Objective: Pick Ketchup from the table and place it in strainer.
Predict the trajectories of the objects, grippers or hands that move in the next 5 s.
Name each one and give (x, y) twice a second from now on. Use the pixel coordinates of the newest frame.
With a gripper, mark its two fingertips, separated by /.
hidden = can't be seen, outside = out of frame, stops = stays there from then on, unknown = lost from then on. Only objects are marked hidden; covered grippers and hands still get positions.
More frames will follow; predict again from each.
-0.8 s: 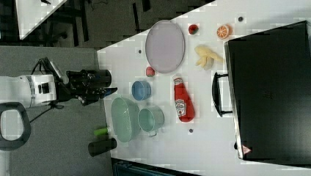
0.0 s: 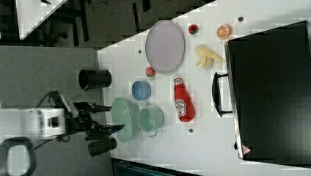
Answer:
red ketchup bottle: (183, 101) (183, 101) (183, 101) (183, 101) (182, 101) (174, 100) (165, 100) (147, 105) (122, 113) (102, 120) (103, 124)
black robot gripper: (124, 126)/(112, 108) (153, 122)/(139, 115) (164, 111)/(153, 111) (176, 106)/(167, 106) (185, 102)/(177, 102) (179, 101)/(170, 101) (172, 100)/(162, 100) (154, 105)/(144, 105) (128, 113)/(119, 113) (107, 121)/(99, 120) (108, 126)/(100, 125)

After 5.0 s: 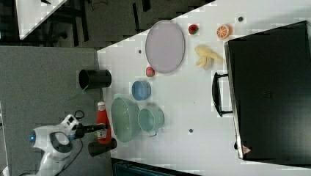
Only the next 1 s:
red ketchup bottle: (104, 124) (113, 123) (122, 122)
black robot gripper: (108, 127)/(101, 125) (105, 115)/(95, 113) (102, 103)/(90, 100)

